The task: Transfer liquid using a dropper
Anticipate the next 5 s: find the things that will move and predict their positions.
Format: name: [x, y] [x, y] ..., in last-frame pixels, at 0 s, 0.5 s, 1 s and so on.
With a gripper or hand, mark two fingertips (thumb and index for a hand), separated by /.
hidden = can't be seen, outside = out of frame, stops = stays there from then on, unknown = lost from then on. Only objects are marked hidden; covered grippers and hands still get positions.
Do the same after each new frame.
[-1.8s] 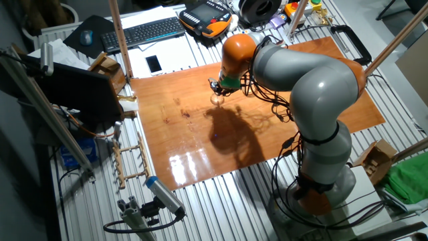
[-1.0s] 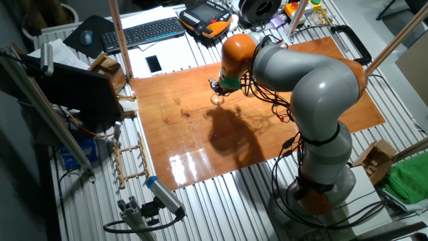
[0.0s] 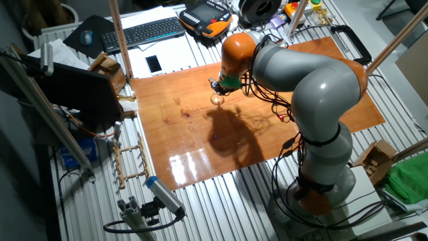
gripper: [221, 93]/[221, 93] [220, 93]/[222, 94] [221, 94]/[221, 94] [221, 94]/[221, 94] [220, 94]/[221, 94] [220, 94]/[222, 94] [218, 93]/[223, 94] [218, 92]/[224, 93] [219, 90]/[224, 91] [222, 88]/[227, 88] [236, 83]/[236, 83]

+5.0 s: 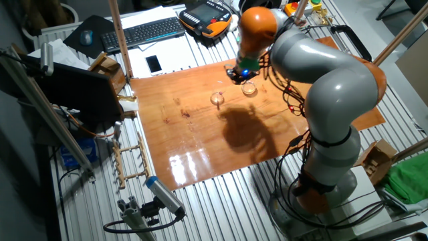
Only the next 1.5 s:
human hand: outside [159, 13]/[157, 17] [163, 14]/[161, 19] [168, 15]/[167, 21]
gripper: [237, 83]/[237, 83] [245, 84]/[245, 84] stops

